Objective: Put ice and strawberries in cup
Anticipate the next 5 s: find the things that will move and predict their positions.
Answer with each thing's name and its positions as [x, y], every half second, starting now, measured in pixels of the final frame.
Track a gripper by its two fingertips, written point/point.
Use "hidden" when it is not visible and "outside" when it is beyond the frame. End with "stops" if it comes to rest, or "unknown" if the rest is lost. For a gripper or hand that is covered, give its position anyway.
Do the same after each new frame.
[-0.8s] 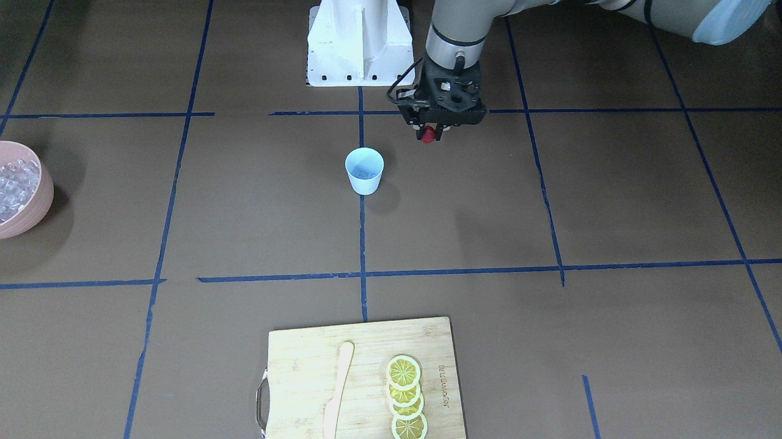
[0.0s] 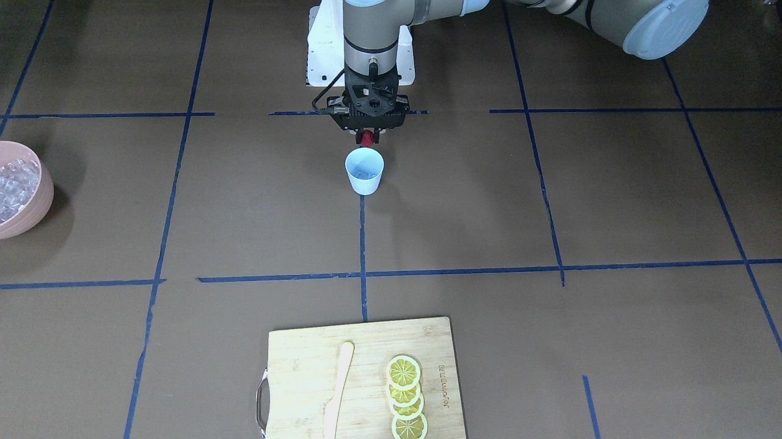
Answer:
red strawberry: [367, 139] [366, 155] [365, 171] stops
robot's left gripper: [374, 143]/[359, 143] [383, 141]/[349, 142] [391, 139]/[344, 140] [447, 139]/[400, 136] [600, 159]/[549, 151] [773, 166]/[718, 152] outside outside outside stops

